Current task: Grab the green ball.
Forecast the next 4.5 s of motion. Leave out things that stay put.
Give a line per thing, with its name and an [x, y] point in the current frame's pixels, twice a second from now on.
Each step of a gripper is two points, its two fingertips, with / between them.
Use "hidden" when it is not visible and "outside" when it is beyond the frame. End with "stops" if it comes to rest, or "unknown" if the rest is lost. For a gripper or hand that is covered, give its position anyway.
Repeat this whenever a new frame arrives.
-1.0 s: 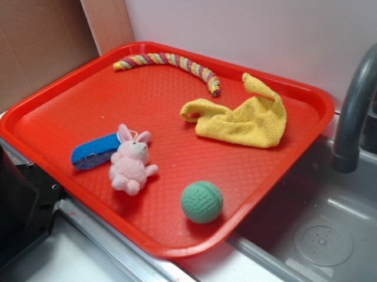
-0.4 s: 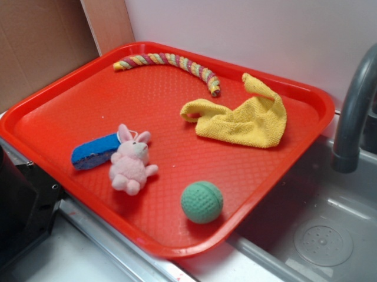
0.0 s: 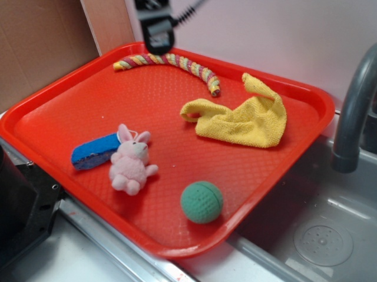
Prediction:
green ball: [202, 202] [202, 202] [202, 202] [202, 202] [204, 203] [206, 205] [194, 210] [99, 167] [38, 73] [6, 48]
robot's right gripper: [164, 28]/[172, 54] [185, 97]/[151, 146] [173, 94]/[120, 139] [173, 95]/[121, 140] [208, 157]/[164, 196] [225, 207]/[186, 245] [203, 222]/[178, 249] [115, 132]/[102, 153] [34, 82]/[35, 96] outside/[8, 63]

